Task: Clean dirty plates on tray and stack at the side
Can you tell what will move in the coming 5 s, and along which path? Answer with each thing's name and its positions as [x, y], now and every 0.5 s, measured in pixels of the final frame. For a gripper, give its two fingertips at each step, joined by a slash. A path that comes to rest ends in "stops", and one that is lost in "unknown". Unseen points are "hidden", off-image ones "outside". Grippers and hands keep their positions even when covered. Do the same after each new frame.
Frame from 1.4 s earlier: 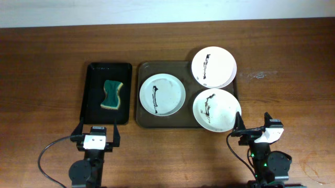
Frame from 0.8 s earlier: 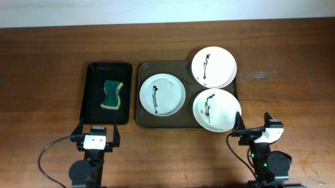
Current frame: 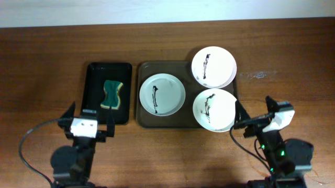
green and yellow sponge: [112, 95] [112, 95] [112, 95] [112, 95] [112, 93] [122, 79] [153, 82] [158, 79] [157, 82] [167, 80] [140, 63]
pale blue plate: [162, 95] [162, 93] [163, 91] [163, 91] [163, 91] [162, 91] [162, 91] [165, 83] [165, 85] [163, 86] [173, 90]
robot's left gripper: [76, 105]/[109, 108] [98, 74]/[123, 78] [96, 83]/[115, 80] [105, 92]/[118, 92] [113, 95]/[113, 95] [113, 90]/[113, 90] [155, 89]/[155, 89] [158, 88]/[158, 88] [158, 79]/[158, 79] [163, 77]/[163, 77] [140, 56]/[140, 56]
robot's right gripper: [237, 102]/[265, 97] [213, 72]/[232, 74] [184, 92]/[184, 92] [183, 92]/[184, 93] [183, 92]/[184, 93] [183, 93]/[183, 93] [182, 92]/[182, 92] [184, 89]/[184, 89] [185, 90]/[185, 90] [183, 91]/[184, 91] [195, 91]/[195, 91]

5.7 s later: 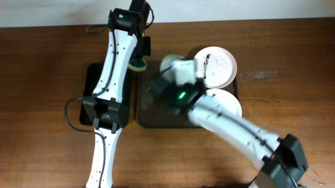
green and yellow sponge: [138, 63] [138, 63] [140, 66] [158, 81] [159, 86] [157, 87] [157, 68] [145, 60] stops
pale blue plate: [173, 70] [171, 92] [168, 90] [168, 87] [168, 87] [167, 87] [169, 80] [174, 82] [196, 68] [270, 75] [276, 84]
robot's left gripper: [138, 57]/[138, 57] [138, 57]/[138, 57] [140, 58]/[140, 58] [162, 83]/[162, 83] [163, 87]/[163, 87] [157, 87]/[157, 87] [156, 58]/[156, 58] [144, 54]/[144, 54] stops
robot's right gripper: [198, 80]/[199, 80] [182, 86]/[192, 84] [188, 88]/[188, 88] [189, 90]/[189, 91] [189, 90]/[189, 90] [188, 90]/[188, 90] [189, 89]/[189, 89] [200, 77]/[200, 77] [194, 71]/[194, 71] [302, 82]/[302, 82] [295, 84]/[302, 89]

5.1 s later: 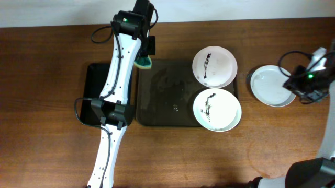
green and yellow sponge: [143, 61] [143, 61] [143, 61] [146, 65] [154, 78] [163, 96] [163, 98] [159, 88] [162, 89] [169, 80] [167, 75]
cream white plate: [217, 110] [217, 110] [189, 104] [171, 97] [169, 95] [168, 99] [165, 93] [162, 83] [166, 87] [170, 84] [168, 90]
robot's left gripper: [144, 54]/[144, 54] [145, 54]/[145, 54] [145, 54]/[145, 54] [148, 55]/[148, 55] [157, 74]/[157, 74] [162, 97]/[162, 97] [164, 94]/[164, 94] [159, 92]/[159, 92] [163, 85]/[163, 85] [167, 85]/[167, 85] [161, 67]/[161, 67]
robot's right gripper: [282, 85]/[291, 89] [236, 116]/[240, 117] [204, 108]/[204, 108] [193, 98]/[193, 98] [191, 97]/[191, 97] [189, 99]/[189, 99] [189, 96]/[189, 96] [183, 89]/[190, 90] [187, 92]/[187, 92] [189, 93]/[189, 93] [190, 93]/[190, 93]

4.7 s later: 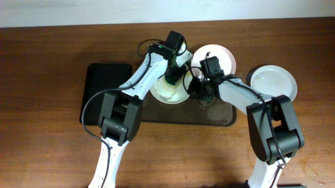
green and yellow sponge: [173, 78] [165, 75] [165, 81] [163, 99] [139, 55] [141, 57] [143, 59] stops
cream white plate: [171, 84] [168, 91] [169, 89] [166, 97] [174, 96] [185, 85] [187, 77] [202, 76] [220, 67] [263, 80] [274, 85]
robot's left gripper: [176, 76]/[176, 76] [159, 78]/[159, 78] [166, 79]/[166, 79] [167, 100]/[167, 100] [140, 53]/[140, 53] [141, 55]/[141, 55] [144, 56]/[144, 56] stops
robot's right gripper: [190, 93]/[190, 93] [189, 94]/[189, 94] [189, 94]/[189, 94] [187, 96]/[187, 96] [195, 98]/[195, 98] [202, 85]/[202, 85] [209, 84]/[209, 84] [218, 87]/[218, 87] [221, 77]/[221, 77] [298, 91]/[299, 92] [236, 67]/[243, 70]

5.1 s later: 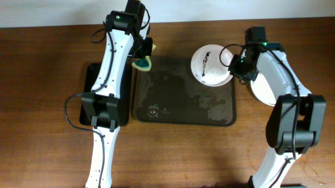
green and yellow sponge: [143, 59] [143, 59] [144, 59] [153, 65] [170, 81] [177, 92] [180, 87] [174, 78] [164, 72] [156, 69] [149, 66]
pale pink plate: [213, 65] [202, 84] [184, 98] [182, 92] [180, 86] [180, 88] [180, 84] [180, 81] [191, 74] [209, 65] [228, 56]
robot's left gripper: [144, 56]/[144, 56] [144, 56]/[144, 56] [144, 56]/[144, 56] [158, 69]/[158, 69] [170, 83]/[170, 83] [176, 79]/[176, 79] [180, 87]/[180, 87] [171, 74]/[171, 74] [152, 62]/[152, 62] [149, 59]/[149, 59] [149, 60]/[149, 60]
robot's right gripper: [232, 73]/[237, 75] [222, 93]/[222, 93] [202, 94]/[210, 94] [200, 93]/[200, 93] [200, 91]/[200, 91] [200, 89]/[200, 89] [200, 89]/[200, 89] [199, 89]/[199, 89] [207, 95]/[207, 95] [239, 79]/[239, 79] [249, 74]/[249, 74]

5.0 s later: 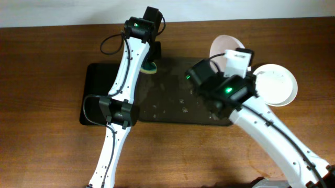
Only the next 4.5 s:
green and yellow sponge: [149, 66] [149, 66] [134, 53] [111, 89] [114, 95] stops
pale pink plate: [228, 56] [259, 75] [274, 85] stops
robot's left gripper: [149, 60]/[149, 60] [149, 60]/[149, 60] [134, 45]/[134, 45] [111, 85]/[111, 85] [94, 51]/[122, 46] [95, 50]/[123, 45] [95, 50]/[123, 45] [95, 50]/[123, 45] [65, 63]/[98, 62] [86, 118]/[115, 121]
robot's right gripper: [249, 74]/[249, 74] [299, 82]/[299, 82] [288, 76]/[296, 85] [238, 68]/[262, 74] [246, 75]/[274, 80] [264, 107]/[299, 107] [233, 112]/[261, 106] [230, 116]/[256, 111] stops

